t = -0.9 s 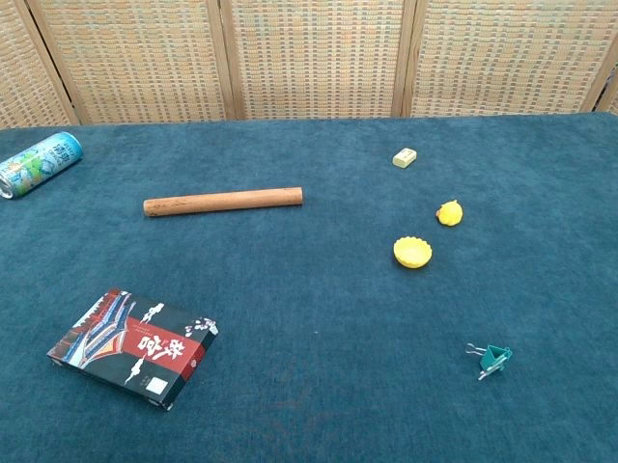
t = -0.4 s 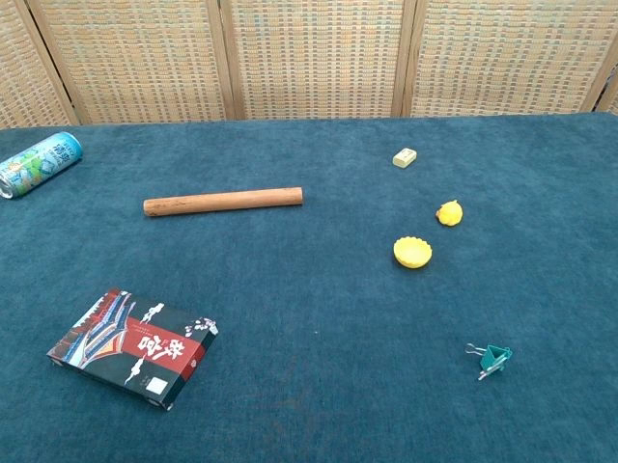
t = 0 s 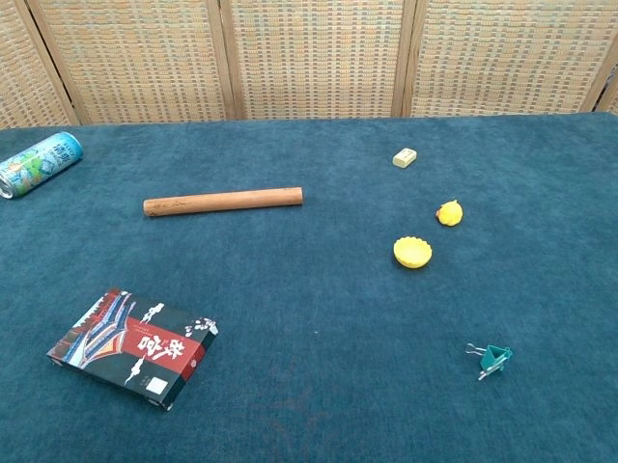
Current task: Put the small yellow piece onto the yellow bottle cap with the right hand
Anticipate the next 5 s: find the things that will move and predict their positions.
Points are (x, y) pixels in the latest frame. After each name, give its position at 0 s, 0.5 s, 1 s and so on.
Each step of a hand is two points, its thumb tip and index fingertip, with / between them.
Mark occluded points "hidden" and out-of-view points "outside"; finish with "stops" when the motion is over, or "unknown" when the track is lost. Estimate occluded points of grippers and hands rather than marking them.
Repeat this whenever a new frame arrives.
small yellow rubber duck: (449, 213) (449, 213) (449, 213) (449, 213) (449, 213) (449, 213) (450, 213) (454, 213) (448, 212) (425, 214) (392, 226)
right robot hand: outside outside (545, 176)/(516, 125) (453, 197)/(435, 162) (445, 225)/(429, 194) (452, 226)/(439, 200) (446, 231)/(437, 208) (452, 226)/(444, 205) (448, 223)/(441, 202) (428, 226)/(419, 203) (396, 240)/(383, 214)

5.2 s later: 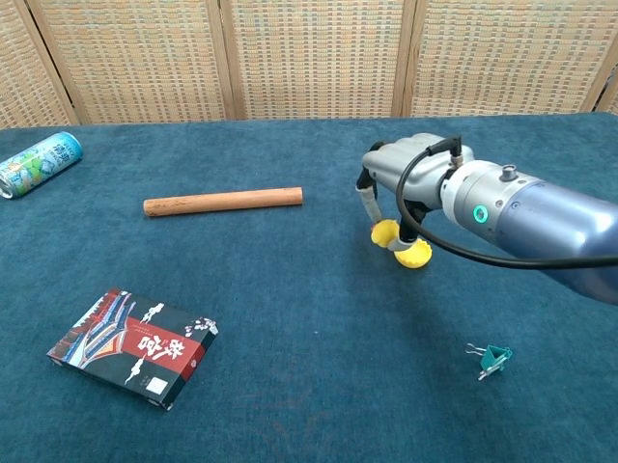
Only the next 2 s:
small yellow rubber duck: (386, 233) (399, 239) (413, 242) (415, 247) (414, 247)
right robot hand: (390, 247)/(378, 221) (404, 252)/(390, 227) (419, 254)/(405, 231) (429, 258)/(407, 228) (455, 218)/(420, 167)

